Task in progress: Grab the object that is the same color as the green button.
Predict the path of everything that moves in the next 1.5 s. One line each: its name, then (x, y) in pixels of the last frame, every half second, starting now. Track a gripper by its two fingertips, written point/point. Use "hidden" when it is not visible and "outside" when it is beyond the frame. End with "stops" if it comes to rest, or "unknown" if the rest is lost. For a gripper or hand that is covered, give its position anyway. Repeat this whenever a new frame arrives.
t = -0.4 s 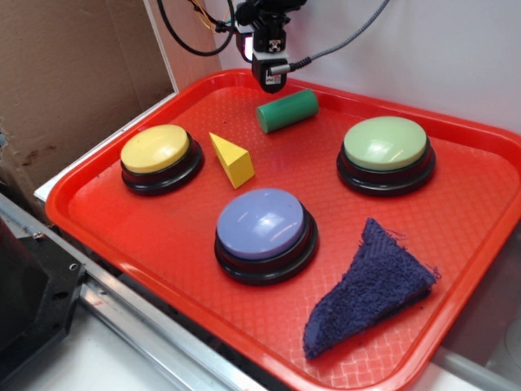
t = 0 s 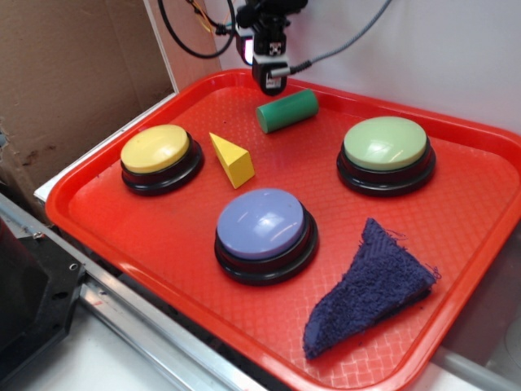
robot's right gripper: (255, 68)/(270, 91) (267, 116)/(281, 139) (271, 121)/(283, 138) (269, 122)/(281, 138)

